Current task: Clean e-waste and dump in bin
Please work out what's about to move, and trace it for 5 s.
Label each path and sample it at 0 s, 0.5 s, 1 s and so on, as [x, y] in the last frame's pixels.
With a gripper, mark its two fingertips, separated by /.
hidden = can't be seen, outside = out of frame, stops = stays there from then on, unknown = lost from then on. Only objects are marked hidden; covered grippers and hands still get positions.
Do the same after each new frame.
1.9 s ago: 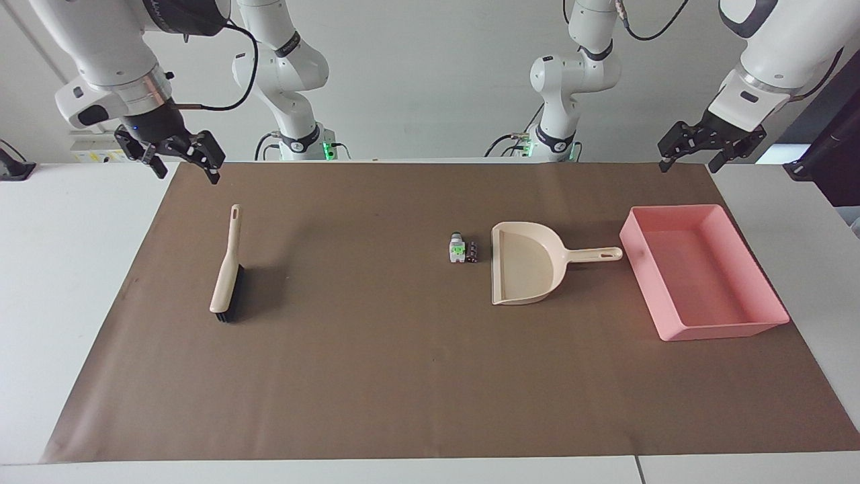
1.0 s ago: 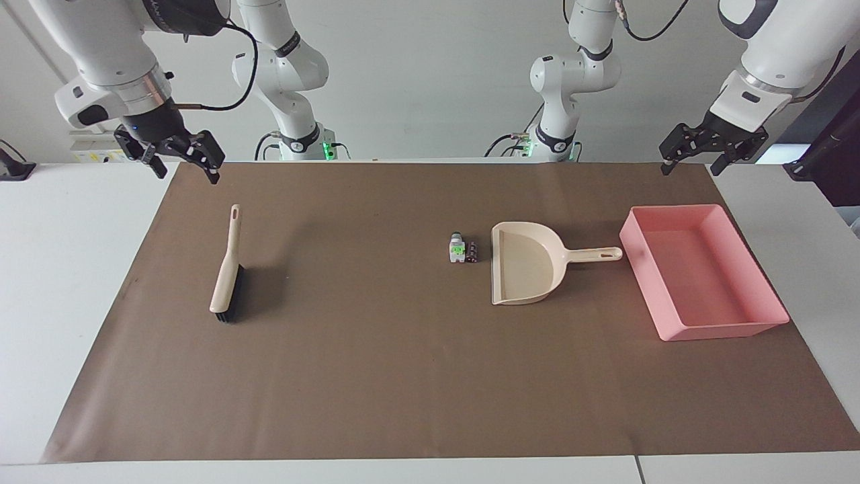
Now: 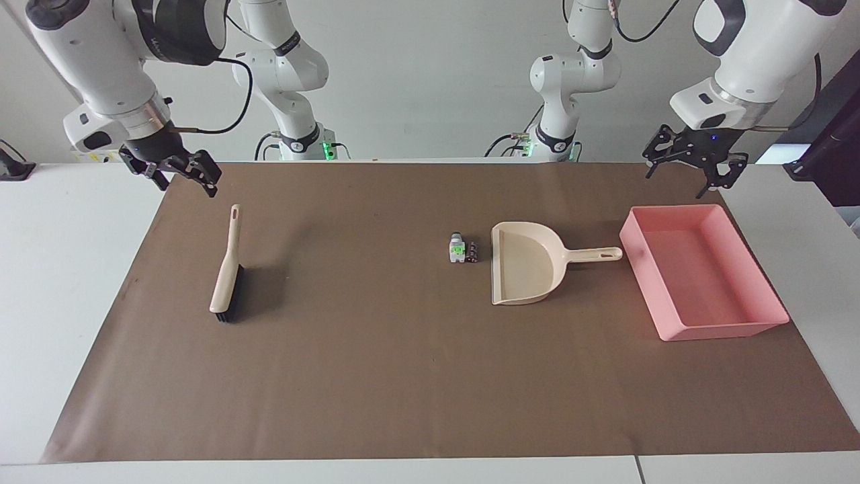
beige hand brush: [228, 270] [228, 270] [228, 270] [228, 270] [228, 270] [228, 270] [230, 270] [247, 265] [302, 250] [370, 229] [414, 221]
beige dustpan: [536, 262] [536, 262] [536, 262] [536, 262] [536, 262] [536, 262] [535, 267] [542, 261] [542, 253] [534, 249] [527, 247]
robot's left gripper: [653, 174]/[699, 192] [627, 183]/[653, 215] [596, 214]/[612, 244] [574, 235]/[589, 262] [571, 240]/[583, 266] [573, 248]/[582, 267] [571, 251]/[577, 265] [580, 246]/[585, 256] [587, 240]/[589, 251] [572, 237]/[574, 247] [565, 235]/[567, 246]
robot's right gripper: [166, 187]/[211, 193] [194, 226]/[233, 231] [212, 237]/[248, 238] [214, 237]/[249, 236] [218, 237]/[249, 237] [219, 238]/[247, 238] [233, 239]/[242, 239] [247, 232]/[257, 232] [307, 215]/[317, 216] [372, 197]/[381, 197] [411, 192]/[421, 192]

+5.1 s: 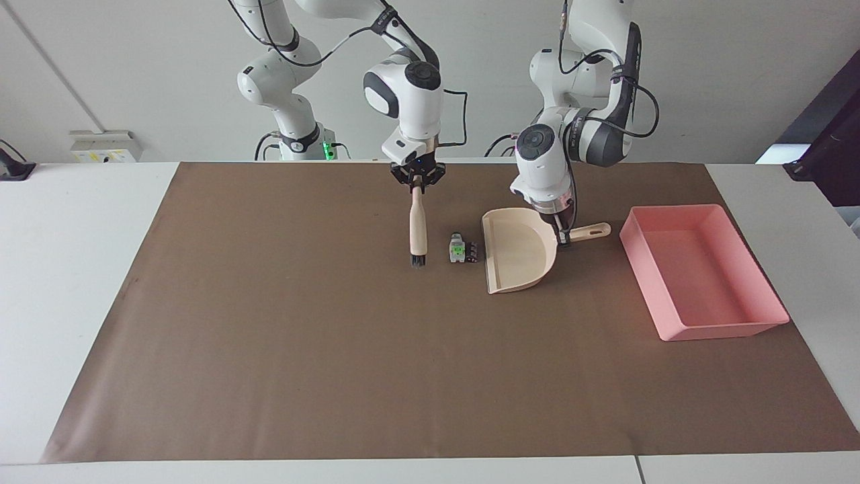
beige hand brush: [418, 221] [453, 230] [496, 223] [503, 225] [451, 206] [316, 243] [232, 259] [228, 270] stops
beige dustpan: [527, 247] [527, 247] [525, 247] [531, 255] [533, 252] [579, 236] [661, 227] [707, 235] [731, 242] [761, 240] [775, 235]
white and green electrical switch: [457, 249] [467, 248] [509, 237] [517, 245] [519, 243] [563, 225] [644, 218] [689, 227] [708, 234] [694, 242] [668, 254]
small black electronic part: [472, 251] [481, 251] [536, 245] [543, 251] [546, 249] [593, 233] [675, 225] [720, 233] [727, 240] [718, 240] [701, 255]
robot's left gripper: [564, 235]/[567, 246] [563, 236]/[566, 246] [563, 238]/[565, 248] [568, 245]/[571, 254] [571, 243]/[574, 253] [627, 223]/[631, 234] [713, 213]/[720, 224] [764, 225]/[771, 236] [788, 228]/[795, 240] [817, 215]/[825, 226] [825, 210]/[834, 222]
robot's right gripper: [413, 192]/[422, 192] [446, 201]/[454, 200] [487, 195]/[496, 194] [492, 195]/[501, 194] [446, 172]/[456, 171] [320, 198]/[331, 197] [234, 219]/[245, 219] [232, 233]/[242, 233] [226, 236]/[235, 236] [227, 237]/[236, 237] [217, 237]/[247, 235]

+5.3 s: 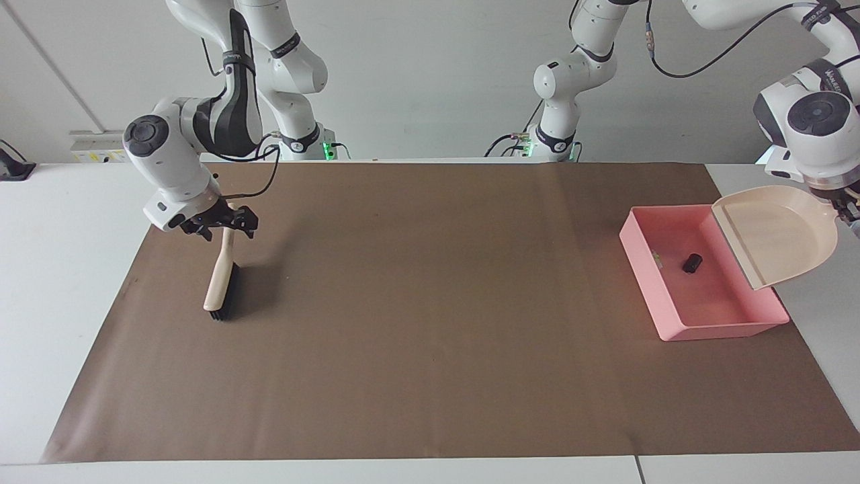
beige dustpan: [782, 233] [729, 220] [638, 231] [565, 240] [535, 249] stops
small black electronic part: [692, 262] [719, 281] stops
robot's left gripper: [844, 201]/[854, 212] [791, 193]/[799, 204] [685, 216]/[689, 228] [601, 228]/[604, 239] [574, 240]/[576, 250] [577, 232]/[582, 253] [615, 199]/[643, 222] [639, 202]/[680, 209] [662, 181]/[707, 182] [671, 159]/[717, 161] [671, 158]/[717, 159]
robot's right gripper: [211, 239]/[250, 236] [194, 230]/[240, 230] [162, 173]/[211, 178] [153, 167]/[201, 174] [157, 167]/[205, 173] [168, 167]/[217, 172] stops

